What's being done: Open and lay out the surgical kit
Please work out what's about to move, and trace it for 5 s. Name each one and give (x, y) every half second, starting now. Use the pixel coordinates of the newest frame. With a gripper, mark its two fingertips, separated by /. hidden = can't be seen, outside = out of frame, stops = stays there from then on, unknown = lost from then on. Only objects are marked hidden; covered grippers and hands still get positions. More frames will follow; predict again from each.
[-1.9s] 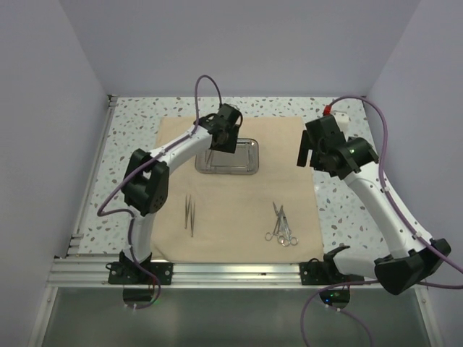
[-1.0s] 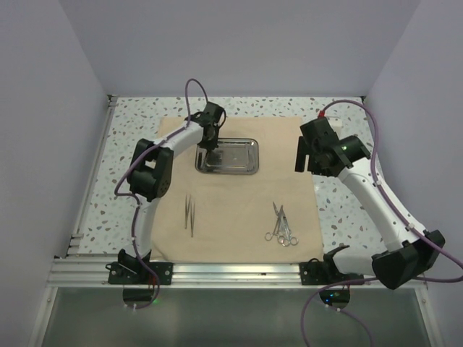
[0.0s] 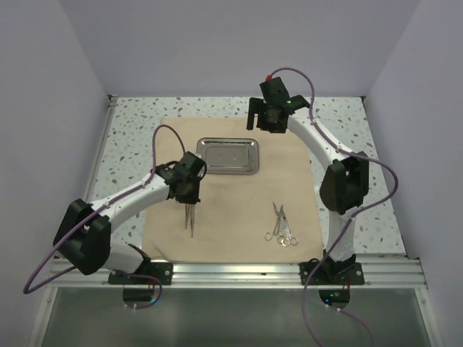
steel tweezers: (190, 207) (188, 220) stops
steel scalpel handle: (250, 156) (250, 156) (250, 156) (250, 155) (250, 155) (248, 157) (245, 169) (237, 203) (231, 231) stops
robot's left gripper: (194, 201)/(195, 201) (176, 211)/(194, 210) (171, 213)/(190, 211) (171, 213)/(190, 212) (170, 210)/(189, 209) (169, 209)/(188, 209) (170, 206)/(189, 206) (169, 172)/(191, 170) (179, 156)/(199, 155) (228, 157)/(242, 160) (234, 164)/(244, 166)
robot's right gripper: (250, 129)/(271, 131) (242, 135)/(254, 136) (246, 143)/(254, 144) (245, 142)/(252, 143) (249, 142)/(249, 142) (247, 144)/(247, 144) (248, 142)/(248, 142) (234, 208)/(234, 208) (232, 195)/(257, 199) (280, 170)/(309, 176) (288, 177)/(317, 184)

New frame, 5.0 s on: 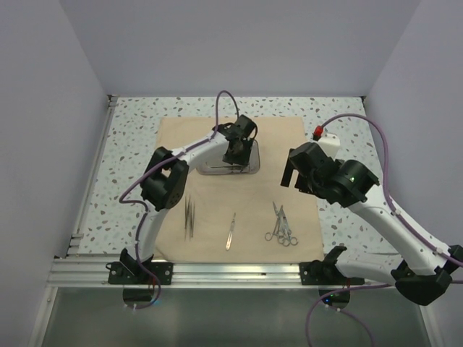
steel scalpel handle: (250, 158) hidden hidden hidden (232, 177) (223, 211) (224, 228) stops
robot's left gripper: (234, 163)/(244, 166) (239, 169)/(249, 171) (240, 167)/(245, 168) (243, 169)/(243, 169) (234, 176)/(234, 176) (221, 219)/(221, 219) (209, 223)/(231, 224) (188, 209)/(211, 206) (180, 213)/(203, 210) (173, 213)/(197, 211) (170, 204)/(198, 202)
robot's right gripper: (288, 177)/(317, 184) (294, 176)/(323, 183) (295, 176)/(324, 183) (294, 176)/(324, 183) (286, 167)/(314, 171) (273, 156)/(299, 159) (246, 156)/(266, 158) (236, 168)/(254, 170) (238, 170)/(251, 171) (248, 172)/(249, 172) (246, 172)/(246, 172)

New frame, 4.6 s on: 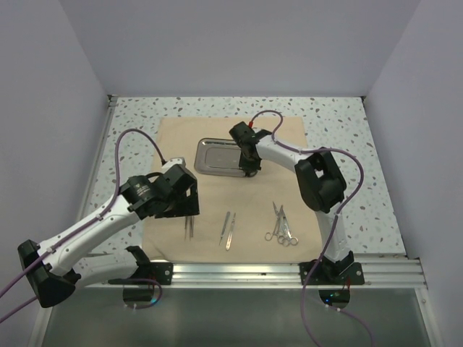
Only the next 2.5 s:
steel scalpel handle: (230, 169) (230, 169) hidden hidden (226, 233) (226, 233)
robot's left gripper: (172, 212)/(197, 210) (169, 198)/(197, 196) (156, 184)/(185, 185) (154, 184)/(183, 185) (150, 186)/(179, 187) (154, 181)/(183, 181)
robot's right gripper: (248, 172)/(248, 172) (243, 171)/(243, 171) (221, 203)/(221, 203) (225, 237)/(225, 237) (210, 232)/(236, 239) (238, 196)/(268, 198)

